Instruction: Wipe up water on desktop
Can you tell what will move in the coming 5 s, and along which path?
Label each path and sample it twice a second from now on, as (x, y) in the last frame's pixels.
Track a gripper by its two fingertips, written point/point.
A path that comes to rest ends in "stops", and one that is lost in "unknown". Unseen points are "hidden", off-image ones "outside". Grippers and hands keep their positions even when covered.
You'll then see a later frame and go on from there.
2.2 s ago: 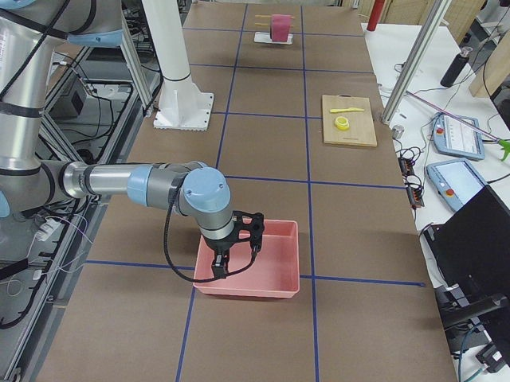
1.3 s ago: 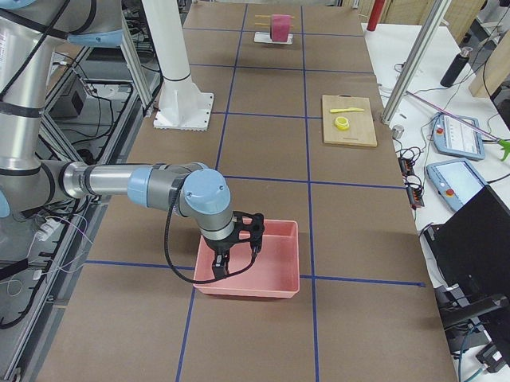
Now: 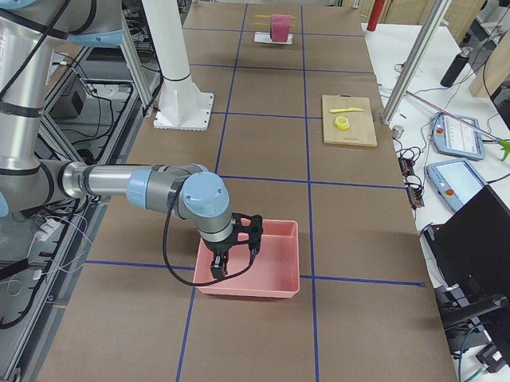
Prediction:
robot's left gripper: outside outside/(282, 1) outside/(284, 3) outside/(283, 4) (282, 1)/(281, 6) (280, 3)/(280, 8) (282, 6)/(282, 10) (284, 13)/(284, 18) (284, 17)/(284, 20) stops

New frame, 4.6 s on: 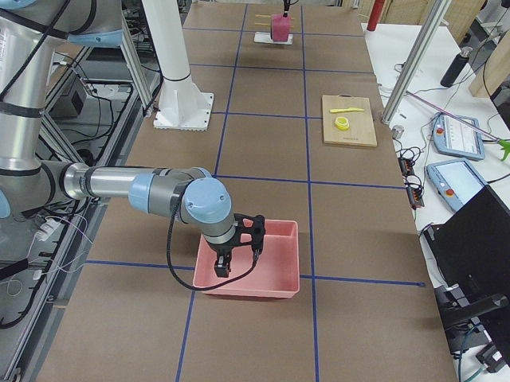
pink cloth: (280, 28) (285, 27) (290, 25) (290, 35) (287, 55) (287, 67) (286, 79) (287, 86) (289, 89) (290, 92) (286, 92)
robot's left gripper: (284, 19)/(284, 20) (284, 19)/(284, 19) (290, 13)/(290, 14) (298, 22)/(298, 22) (291, 43)/(291, 43) (288, 58)/(288, 58) (289, 69)/(289, 69) (293, 77)/(294, 77) (295, 77)/(295, 77) (294, 78)/(295, 78) (287, 77)/(287, 77)
robot's right gripper: (232, 239)/(228, 269) (234, 237)/(231, 268) (239, 233)/(238, 263) (245, 222)/(249, 251) (251, 202)/(260, 229) (256, 175)/(268, 199) (261, 143)/(275, 163) (266, 110)/(280, 126) (269, 94)/(283, 107) (268, 81)/(280, 93) (268, 79)/(280, 90)

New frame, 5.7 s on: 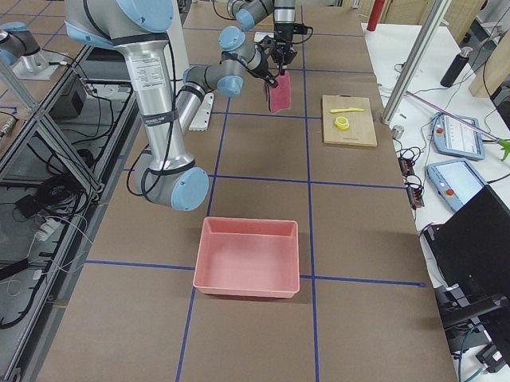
pink cloth: (280, 92) (278, 92) (271, 96) (260, 104) (250, 121) (246, 144) (243, 167) (246, 169) (248, 163) (241, 136) (239, 159)
robot's left gripper: (281, 77)/(282, 77) (281, 77)/(282, 77) (291, 65)/(301, 66) (300, 35)/(314, 34) (304, 21)/(315, 20) (305, 18)/(314, 18) (307, 14)/(315, 15) (307, 6)/(310, 9) outside/(306, 2) stops
robot's right gripper: (271, 81)/(277, 88) (274, 84)/(274, 84) (272, 86)/(272, 87) (256, 93)/(256, 94) (249, 111)/(249, 111) (246, 137)/(245, 138) (244, 166)/(244, 167) (245, 180)/(245, 180) (251, 153)/(250, 153) (246, 124)/(245, 125) (249, 138)/(248, 139)

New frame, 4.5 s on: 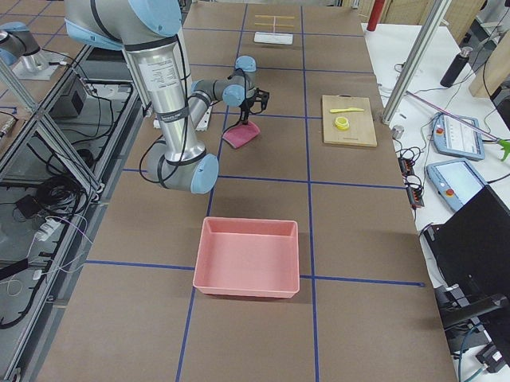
pink cloth: (241, 135) (239, 157) (237, 180) (238, 179) (243, 152) (246, 149) (246, 163) (243, 191) (242, 215) (242, 239) (248, 256)
robot's right gripper: (245, 125)/(245, 126) (249, 136)/(248, 136) (245, 172)/(245, 172) (244, 177)/(244, 178) (249, 144)/(248, 144) (252, 129)/(252, 130) (248, 159)/(248, 160) (247, 179)/(247, 180) (243, 213)/(243, 214) (243, 238)/(243, 239) (253, 245)/(254, 246)

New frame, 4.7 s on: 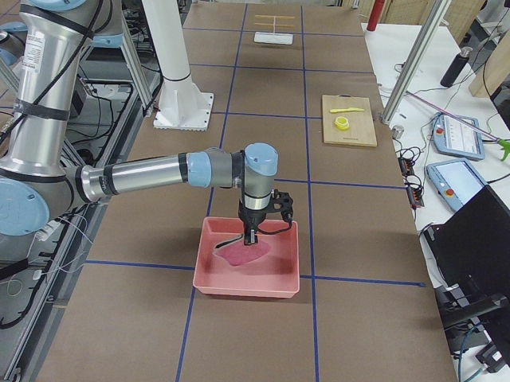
pink cloth: (241, 250) (254, 261) stops
robot's left gripper: outside/(304, 0) outside outside/(301, 1) outside outside stops
robot's right gripper: (247, 243)/(247, 244) (254, 240)/(255, 246) (255, 229)/(255, 253) (251, 237)/(248, 264) (242, 246)/(238, 275) stops

